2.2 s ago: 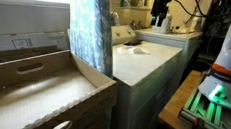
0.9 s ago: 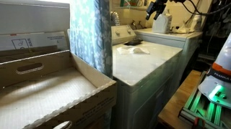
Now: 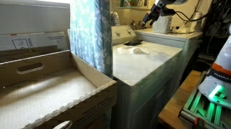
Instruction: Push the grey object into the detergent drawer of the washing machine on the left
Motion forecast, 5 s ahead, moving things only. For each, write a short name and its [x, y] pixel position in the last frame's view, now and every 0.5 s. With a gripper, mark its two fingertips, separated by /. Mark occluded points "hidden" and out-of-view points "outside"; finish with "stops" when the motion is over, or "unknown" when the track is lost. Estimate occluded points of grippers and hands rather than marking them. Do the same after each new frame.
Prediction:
gripper: [150, 25]/[143, 26] [153, 32]/[146, 34] [148, 37]/[142, 39] [145, 40]/[139, 42] [144, 41]/[137, 43] [143, 42]/[137, 44] [141, 42]/[135, 44] [141, 42]/[135, 44] [141, 43]/[135, 45] [139, 42]/[133, 44] [138, 42]/[133, 44]

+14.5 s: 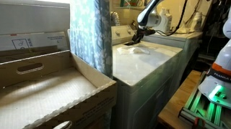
gripper: [138, 42]/[133, 44] [138, 43]/[133, 45] [137, 43]/[132, 45] [137, 43]/[132, 45] [136, 43]/[131, 45] [133, 41]/[127, 43] [132, 41]/[127, 42] [132, 40]/[127, 41] [133, 39]/[128, 40] [136, 39]/[131, 40] [139, 37]/[134, 38]

